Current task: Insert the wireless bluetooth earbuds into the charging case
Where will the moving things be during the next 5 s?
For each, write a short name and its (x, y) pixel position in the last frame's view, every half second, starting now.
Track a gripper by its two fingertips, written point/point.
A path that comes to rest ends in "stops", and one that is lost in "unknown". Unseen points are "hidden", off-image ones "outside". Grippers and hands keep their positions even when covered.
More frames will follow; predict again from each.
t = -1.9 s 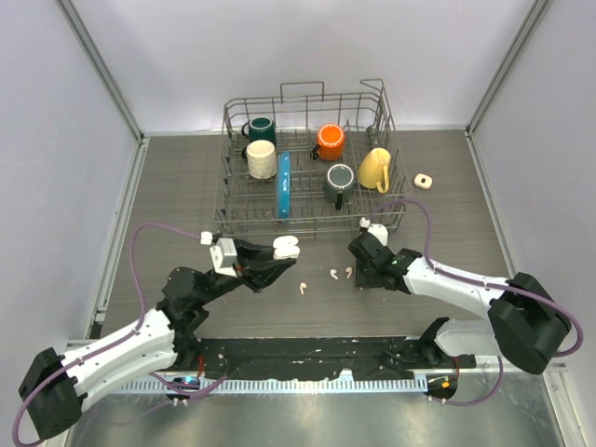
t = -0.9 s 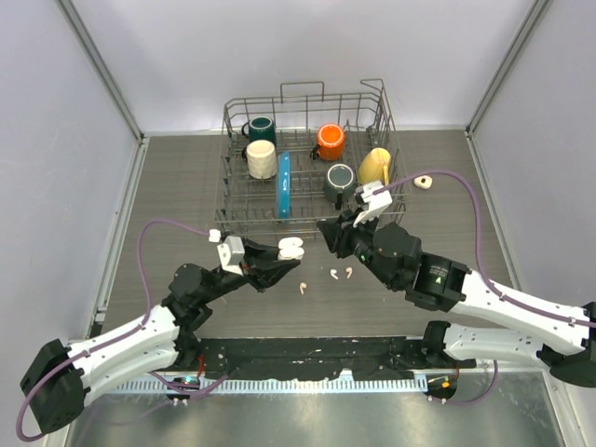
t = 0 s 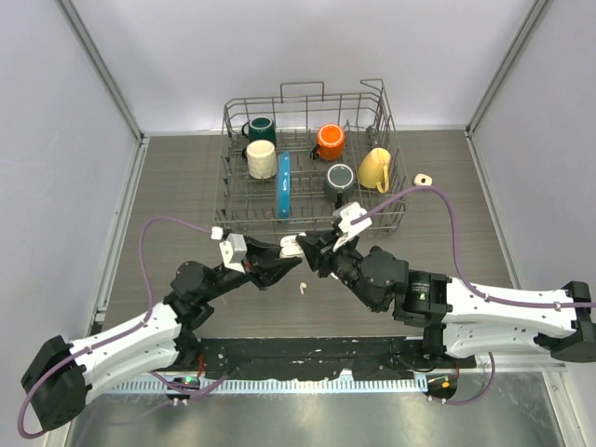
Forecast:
white charging case: (292, 247) (292, 247) (292, 247) (291, 248) (290, 247) (289, 245) (288, 244) (284, 240) (280, 239) stops
white earbud: (302, 236) (298, 239) (297, 240) (296, 241) (295, 242) (294, 243) (292, 244) (289, 243) stops
robot's left gripper: (297, 249)/(300, 257) (297, 249)/(300, 257) (297, 249)/(300, 257) (296, 249)/(300, 257) (295, 249)/(298, 257) (292, 245)/(296, 253) (291, 244)/(295, 252) (288, 241)/(292, 249) (284, 239)/(288, 247) stops
robot's right gripper: (298, 236)/(305, 232) (296, 240)/(303, 236) (296, 241)/(303, 237) (296, 243)/(302, 239) (295, 245)/(302, 240) (294, 246)/(300, 241) (285, 248)/(303, 237) (279, 248)/(308, 234) (304, 217)/(329, 214) (296, 225)/(315, 227) (290, 229)/(307, 233)

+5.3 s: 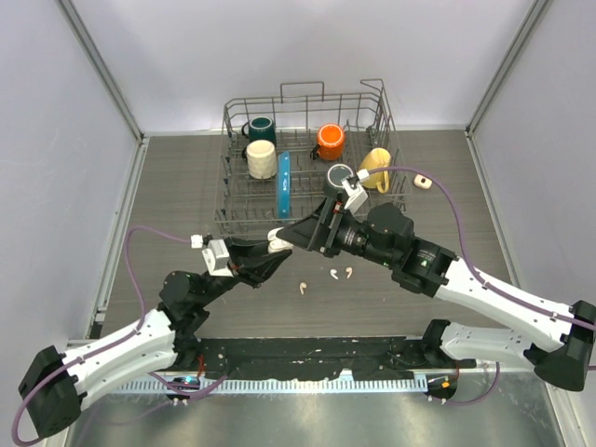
white charging case: (279, 240) (282, 239) (282, 237) (282, 237) (281, 237) (278, 238) (267, 240) (259, 241) stops
white earbud: (285, 244) hidden hidden hidden hidden (280, 241) (273, 242) (266, 243) stops
robot's left gripper: (285, 240)/(289, 248) (288, 240)/(292, 248) (288, 239)/(292, 247) (289, 239)/(293, 247) (290, 239)/(294, 247) (283, 239)/(288, 247) (273, 240)/(278, 247) (265, 241)/(271, 249) stops
robot's right gripper: (278, 234)/(295, 239) (273, 242)/(286, 248) (273, 246)/(281, 250) (273, 246)/(283, 249) (274, 246)/(287, 246) (291, 234)/(309, 232) (327, 232)/(360, 238) (338, 243)/(366, 251) (325, 266)/(344, 265) (324, 273)/(339, 270) (323, 273)/(337, 269)

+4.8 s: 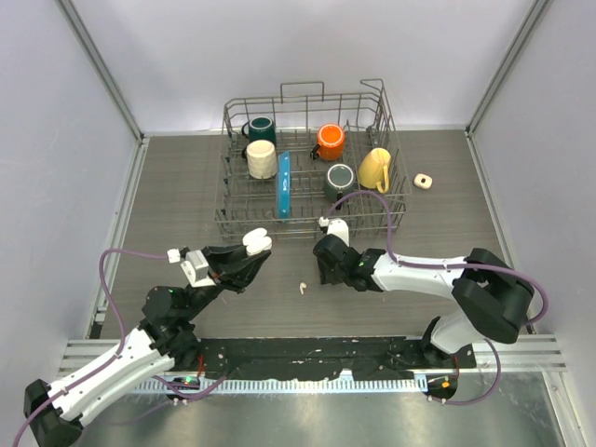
robot's right gripper: (323, 273)/(337, 270) (324, 273)/(338, 269) (330, 270)/(335, 269) (325, 276)/(331, 277) (316, 280)/(330, 282) (319, 283)/(336, 279) (320, 282)/(330, 279) (320, 284)/(327, 281) (322, 284)/(328, 282) (312, 255)/(318, 254) (310, 226)/(315, 226)

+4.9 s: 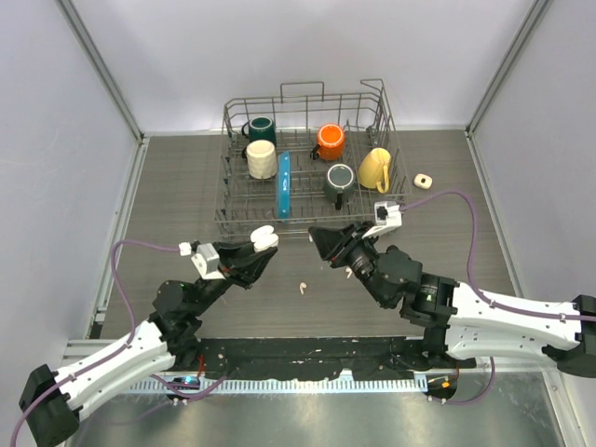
white charging case: (264, 239) (271, 240) (272, 241) (272, 241) (272, 240) (271, 240) (270, 239) (269, 238) (268, 238) (270, 239) (281, 251)
white earbud: (271, 240) (277, 241) hidden hidden hidden hidden hidden hidden hidden hidden (290, 257)
white earbud: (310, 237) (281, 233) (271, 235) (267, 239) (264, 242) (264, 244) (264, 245) hidden hidden (264, 246) (276, 256)
robot's left gripper: (271, 239)/(276, 246) (277, 242)/(282, 249) (279, 242)/(284, 249) (278, 242)/(283, 249) (278, 241)/(283, 249) (277, 240)/(282, 247) (275, 239)/(280, 246) (275, 239)/(280, 246) (275, 238)/(280, 246) (275, 240)/(280, 247) (286, 253)/(289, 261)
robot's right gripper: (311, 228)/(317, 228) (281, 226)/(287, 224) (268, 229)/(273, 227) (267, 232)/(273, 229) (265, 236)/(270, 233) (264, 236)/(270, 233) (265, 241)/(270, 238) (260, 243)/(272, 236) (249, 239)/(268, 227) (255, 232)/(274, 221) (295, 195)/(314, 196)

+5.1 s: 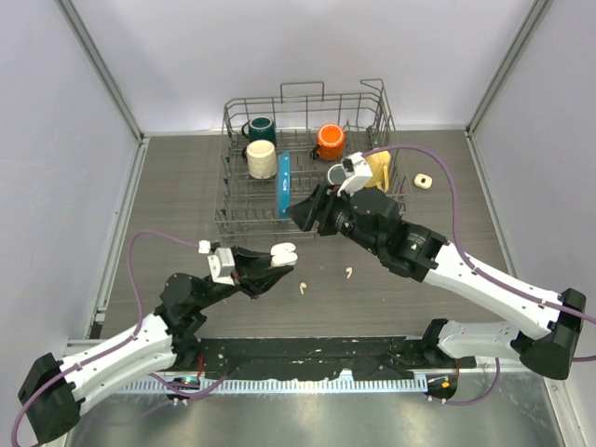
white charging case: (284, 255) (288, 261) (277, 264) (266, 269) (261, 280) (259, 284) stops
robot's left gripper: (288, 256)/(292, 265) (292, 258)/(295, 266) (291, 248)/(296, 253) (263, 276)/(268, 275) (261, 286)/(266, 284) (261, 286)/(267, 283) (260, 287)/(269, 282) (240, 287)/(257, 276) (220, 260)/(249, 251) (228, 243)/(261, 244) (238, 246)/(270, 252)
robot's right gripper: (288, 210)/(307, 210) (289, 245)/(304, 242) (312, 242)/(329, 241) (339, 241)/(356, 244) (332, 245)/(351, 248) (334, 243)/(352, 247) (334, 245)/(352, 248) (335, 244)/(353, 247) (344, 238)/(371, 243) (361, 224)/(389, 230) (413, 203)/(439, 218)

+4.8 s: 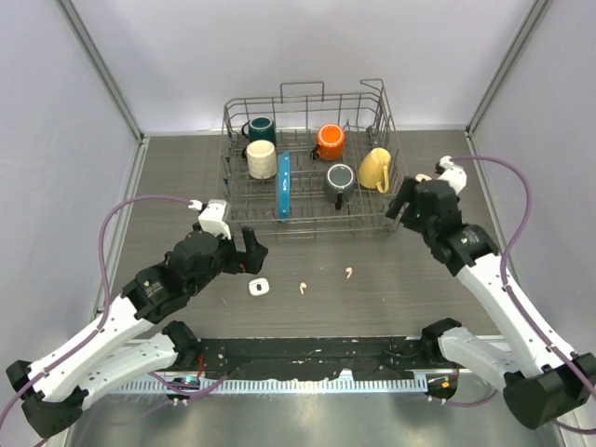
beige charging case: (423, 181) (423, 181) (423, 181) (423, 181) (423, 181) (424, 179) (426, 177) (435, 179) (445, 162) (379, 190) (321, 250)
robot's left gripper: (234, 244)/(266, 248) (240, 252)/(270, 260) (239, 254)/(269, 264) (233, 254)/(262, 266) (233, 257)/(262, 269) (235, 257)/(265, 270) (236, 257)/(266, 270) (233, 253)/(263, 265) (234, 248)/(262, 257) (248, 244)/(273, 251) (266, 232)/(290, 238)
robot's right gripper: (393, 205)/(421, 216) (435, 184)/(456, 203) (433, 174)/(456, 186) (426, 183)/(450, 180) (420, 189)/(441, 182) (418, 185)/(438, 178) (419, 182)/(432, 176) (423, 191)/(437, 189) (453, 159)/(473, 159) (359, 197)/(369, 181) (318, 259)/(323, 239)

